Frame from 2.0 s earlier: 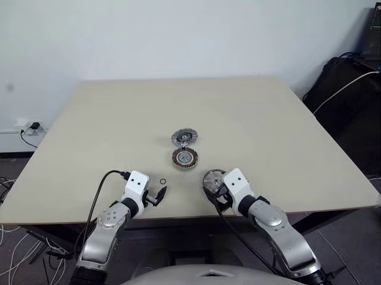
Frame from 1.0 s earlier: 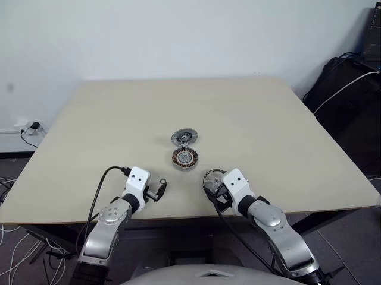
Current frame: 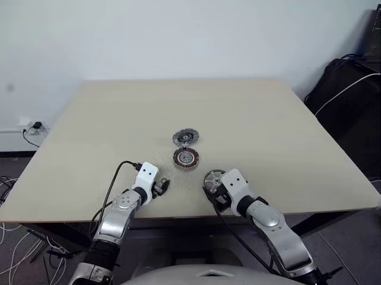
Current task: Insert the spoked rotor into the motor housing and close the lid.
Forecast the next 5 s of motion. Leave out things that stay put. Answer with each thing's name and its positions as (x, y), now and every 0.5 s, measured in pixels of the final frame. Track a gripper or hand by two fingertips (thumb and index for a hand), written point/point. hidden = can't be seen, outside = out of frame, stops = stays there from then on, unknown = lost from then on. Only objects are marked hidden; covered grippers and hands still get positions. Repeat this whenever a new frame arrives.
small metal ring: (163, 181) hidden hidden hidden hidden hidden (184, 157) (182, 157) hidden hidden hidden
round gray motor lid: (186, 137) (183, 137) (185, 137) (185, 137) (185, 137) (185, 137) (184, 137) (183, 137) (180, 137) (177, 137) (177, 137)
left gripper: (155, 179)/(170, 180) (162, 175)/(167, 176) (170, 157)/(175, 160) (179, 155)/(183, 157) (183, 155)/(187, 157) (182, 152)/(187, 154) (172, 163)/(177, 165) (163, 181)/(167, 182) stops
right gripper: (202, 187)/(206, 186) (202, 187)/(206, 186) (202, 187)/(205, 186) (202, 186)/(205, 185) (202, 185)/(205, 184) (202, 185)/(205, 184) (195, 175)/(198, 174) (186, 160)/(189, 158) (177, 157)/(180, 156) stops

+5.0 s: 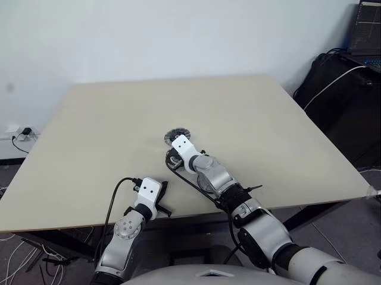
right gripper: (175, 157)/(178, 156) (176, 157)/(179, 156) (175, 157)/(178, 156) (175, 157)/(178, 156) (174, 157)/(177, 155) (176, 157)/(179, 155) (175, 158)/(178, 157) (183, 161)/(186, 160) (205, 167)/(207, 165) (226, 173)/(228, 171) (236, 181)/(234, 174)

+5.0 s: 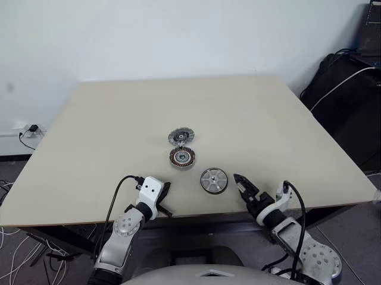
spoked rotor: (214, 180) (214, 180) (214, 180) (214, 179) (213, 167) (195, 151) (180, 151) (178, 153) (179, 155) stops
right gripper: (236, 181)/(234, 174) (226, 191)/(223, 176) (221, 191)/(218, 178) (221, 189)/(220, 184) (220, 179)/(218, 174) (201, 161)/(200, 155) (188, 160)/(186, 154) (186, 162)/(185, 156) (189, 160)/(187, 154) (190, 157)/(190, 152) (184, 158)/(186, 154)

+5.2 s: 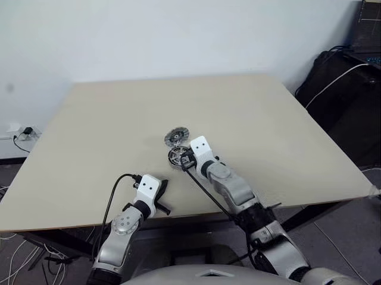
spoked rotor: (180, 156) (180, 156) (180, 156) (180, 156) (180, 156) (180, 156) (183, 156) (191, 158) (197, 170) (198, 175) (195, 174)
motor housing with copper coils: (180, 159) (180, 159) (180, 159) (180, 159) (180, 159) (180, 159) (183, 158) (191, 160) (197, 172) (198, 176) (195, 175)
round gray motor lid: (176, 137) (176, 137) (176, 137) (176, 137) (176, 137) (176, 137) (182, 137) (197, 140) (209, 153) (213, 157) (212, 156)
right gripper: (182, 158)/(185, 155) (173, 156)/(177, 153) (174, 158)/(178, 152) (179, 165)/(182, 149) (179, 167)/(182, 148) (179, 167)/(182, 148) (181, 167)/(185, 148) (189, 169)/(194, 150) (192, 180)/(202, 162) (189, 183)/(205, 166) (184, 181)/(204, 167)

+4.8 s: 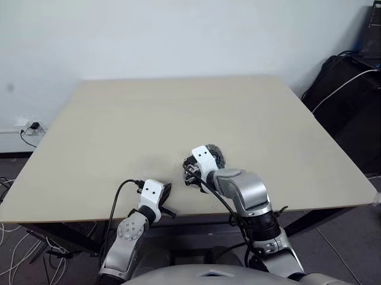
round gray motor lid: (214, 157) (210, 156) (207, 158) hidden (207, 163) (207, 163) (207, 163) (206, 162) (200, 165) (190, 173) (190, 173)
right gripper: (186, 182)/(204, 166) (181, 178)/(203, 168) (178, 173)/(202, 166) (165, 166)/(187, 161) (155, 133)/(170, 129) (211, 122)/(219, 123) (250, 149)/(256, 149) (225, 154)/(230, 153) (200, 158)/(203, 156) (182, 167)/(185, 164) (188, 160)/(191, 157)

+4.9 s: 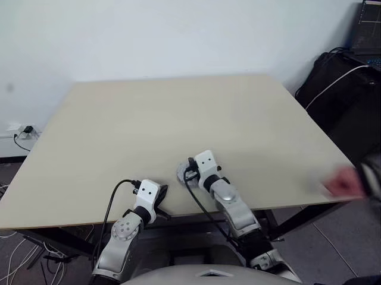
round gray motor lid: (190, 173) (190, 173) (196, 167) (206, 164) (209, 164) (209, 165) (211, 165) (207, 165) (198, 170) (194, 172) (194, 172)
right gripper: (188, 161)/(190, 158) (192, 156)/(195, 154) (190, 159)/(192, 157) (187, 161)/(190, 159) (186, 162)/(189, 160) (208, 156)/(211, 154) (221, 163)/(224, 161) (211, 166)/(214, 163) (193, 171)/(196, 168) (185, 175)/(187, 172) (181, 177)/(184, 175)
human hand: (329, 193)/(323, 186) (176, 149)/(172, 151) (194, 160)/(184, 167) (209, 160)/(202, 160) (252, 168)/(247, 164) outside outside outside outside outside outside

